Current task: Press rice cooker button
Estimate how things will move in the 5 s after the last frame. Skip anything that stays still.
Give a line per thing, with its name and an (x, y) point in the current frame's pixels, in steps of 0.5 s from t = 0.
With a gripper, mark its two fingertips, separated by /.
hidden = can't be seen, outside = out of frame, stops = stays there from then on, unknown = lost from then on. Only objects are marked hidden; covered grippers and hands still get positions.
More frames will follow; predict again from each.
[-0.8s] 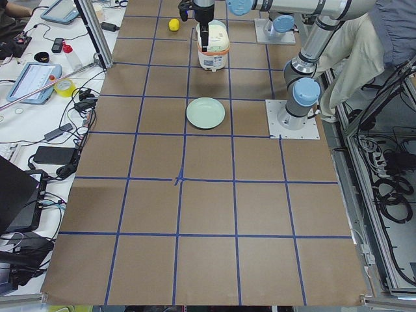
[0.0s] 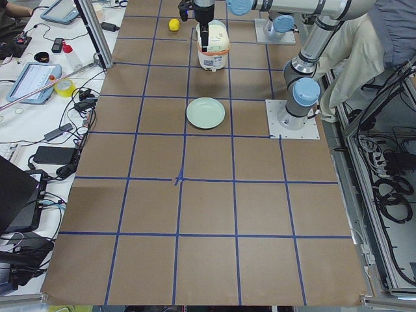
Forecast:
right black gripper: outside outside outside outside (213, 19)/(213, 18) (213, 21)/(213, 20) (213, 25)/(213, 23) (214, 28)/(213, 27) outside outside outside

